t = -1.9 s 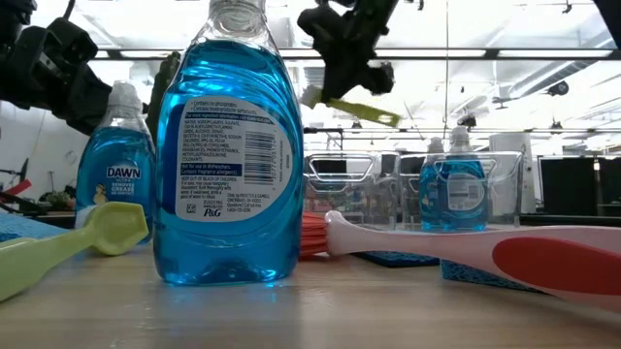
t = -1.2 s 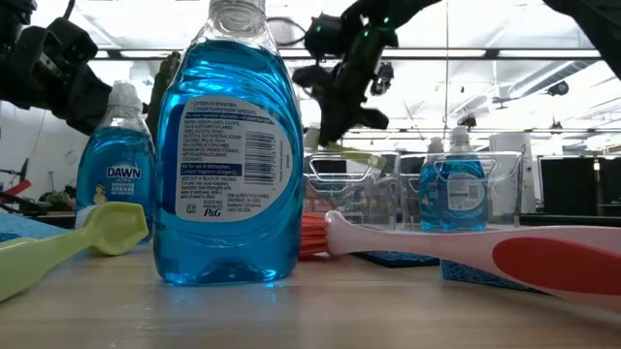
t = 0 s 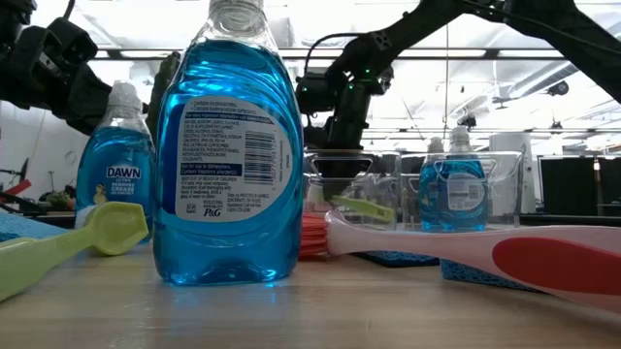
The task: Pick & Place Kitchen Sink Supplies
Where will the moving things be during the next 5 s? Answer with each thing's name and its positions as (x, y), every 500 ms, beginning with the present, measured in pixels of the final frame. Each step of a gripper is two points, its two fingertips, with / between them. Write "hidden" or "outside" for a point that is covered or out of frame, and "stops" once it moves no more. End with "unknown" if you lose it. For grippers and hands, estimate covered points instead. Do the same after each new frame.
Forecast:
green dish brush: (351, 205) (348, 212) (344, 219) stops
robot's right gripper: (326, 200)/(328, 200) (322, 197)/(330, 200) (321, 162)/(327, 166) (322, 92)/(326, 98) (366, 56)/(368, 65) (387, 75)/(390, 87) (432, 178)/(435, 186) (440, 200)/(444, 203) (418, 216)/(426, 221) (427, 247)/(434, 250) (427, 254)/(431, 255)

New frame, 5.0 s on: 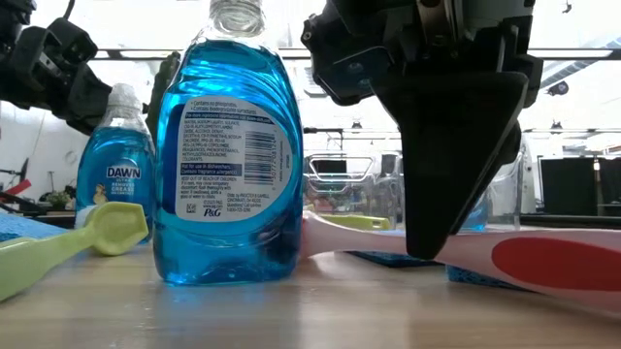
red and white dish brush: (456, 252) (454, 251) (448, 201) (464, 141) (394, 117) (361, 120) (351, 142) (342, 163) (344, 171) (347, 180) (344, 186)
robot's right gripper: (427, 254)/(431, 255) (427, 252)/(429, 253) (419, 200)/(421, 201) (403, 142)/(405, 143) (361, 103)/(363, 105) (331, 96)/(333, 97) (334, 127)/(336, 127) (334, 159)/(336, 160) (339, 173)/(341, 173) (340, 180)/(342, 180) (331, 185)/(333, 185)

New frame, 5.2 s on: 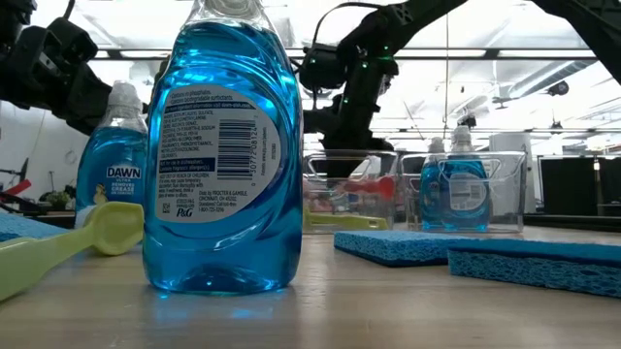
robot's right gripper: (330, 186)/(332, 187) (328, 194)/(334, 196) (326, 193)/(337, 196) (322, 169)/(333, 172) (308, 129)/(316, 135) (302, 68)/(306, 80) outside/(299, 20) outside outside outside/(247, 6) outside/(235, 21)

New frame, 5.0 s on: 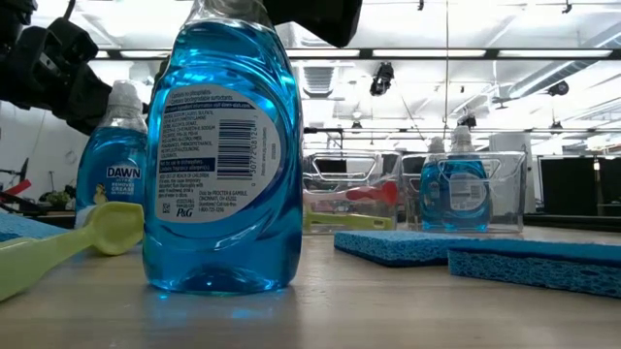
blue dish soap bottle: (224, 138) (223, 137) (257, 99) (291, 62) (343, 42) (401, 44) (426, 81) (431, 125) (433, 163) (432, 181) (432, 180)
robot's right gripper: outside/(235, 21) outside/(233, 25) outside/(233, 19) outside outside outside (419, 39)/(427, 42) (422, 79)/(430, 84) (419, 123)/(427, 127) (419, 137)/(428, 141) (409, 122)/(421, 129)

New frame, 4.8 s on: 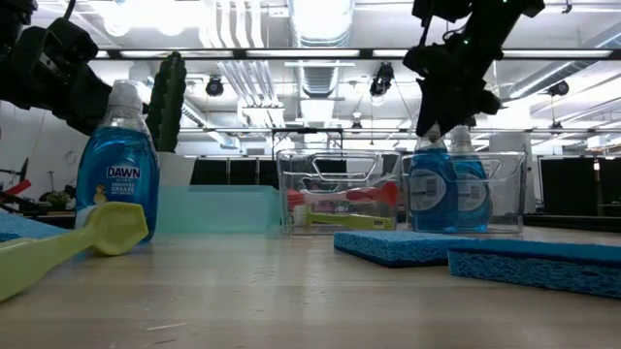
blue sponge: (545, 267) (545, 267) (545, 267) (545, 267) (545, 267) (545, 266) (545, 265) (544, 262) (524, 256) (464, 133) (392, 58)
blue sponge: (408, 248) (408, 248) (408, 248) (408, 248) (408, 248) (408, 248) (408, 248) (407, 248) (381, 243) (373, 242) (370, 241)
robot's right gripper: (418, 136)/(429, 141) (396, 92)/(407, 101) (402, 8)/(406, 30) (496, 1)/(476, 33) outside outside outside outside outside (531, 102)/(531, 102) (436, 24)/(436, 24)

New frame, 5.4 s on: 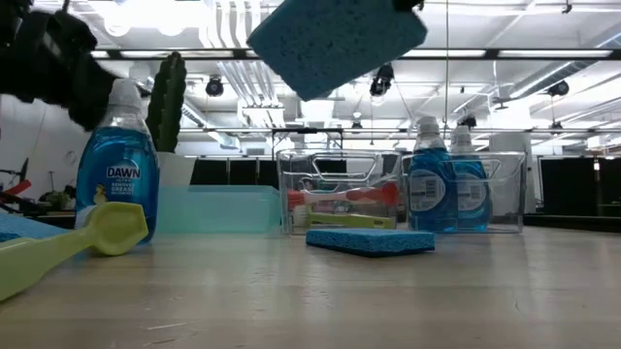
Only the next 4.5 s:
blue sponge: (337, 34) (307, 18) hidden hidden hidden hidden hidden hidden (217, 36) (211, 63)
robot's left gripper: (149, 96)/(148, 96) (125, 8)/(120, 2) outside outside outside outside outside outside outside (184, 57)/(185, 57)
robot's right gripper: (396, 8)/(396, 8) outside outside outside outside outside outside outside outside outside

